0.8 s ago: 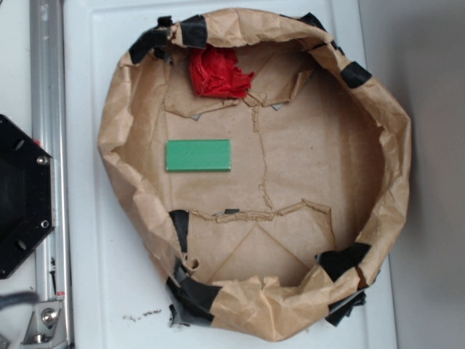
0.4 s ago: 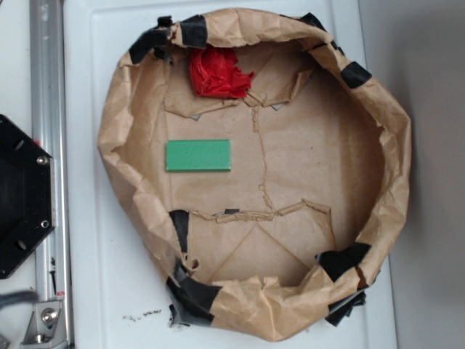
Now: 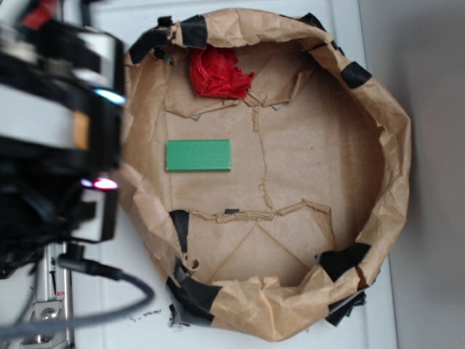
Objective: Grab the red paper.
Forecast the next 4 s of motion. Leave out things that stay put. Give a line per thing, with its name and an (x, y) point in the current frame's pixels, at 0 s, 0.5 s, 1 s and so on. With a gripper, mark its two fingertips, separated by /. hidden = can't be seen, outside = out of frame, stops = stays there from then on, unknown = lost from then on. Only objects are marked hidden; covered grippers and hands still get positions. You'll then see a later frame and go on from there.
black robot gripper: (109, 200)/(109, 81) (125, 193)/(140, 75) (144, 175)/(171, 67) (170, 138)/(204, 57) (195, 102)/(236, 47) (201, 94)/(231, 54) (207, 85)/(226, 61) (225, 87)/(240, 69) (251, 95)/(267, 77)

